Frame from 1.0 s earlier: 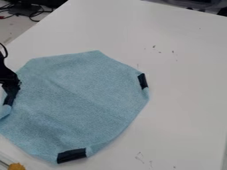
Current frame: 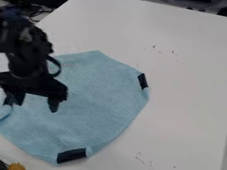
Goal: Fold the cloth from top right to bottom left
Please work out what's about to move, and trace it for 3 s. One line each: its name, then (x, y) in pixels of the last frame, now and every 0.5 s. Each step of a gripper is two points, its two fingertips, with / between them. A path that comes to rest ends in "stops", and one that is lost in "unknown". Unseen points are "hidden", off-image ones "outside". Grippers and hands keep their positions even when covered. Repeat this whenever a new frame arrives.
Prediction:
light blue cloth with black tape: (72, 104) (72, 104) (72, 104) (72, 104) (72, 104) (71, 101) (71, 89)
black robot gripper: (19, 105)/(54, 112) (44, 141)/(80, 146) (58, 162)/(93, 163) (65, 165)/(96, 166) (68, 164)/(88, 165) (72, 145)/(83, 145) (77, 103)/(83, 103)

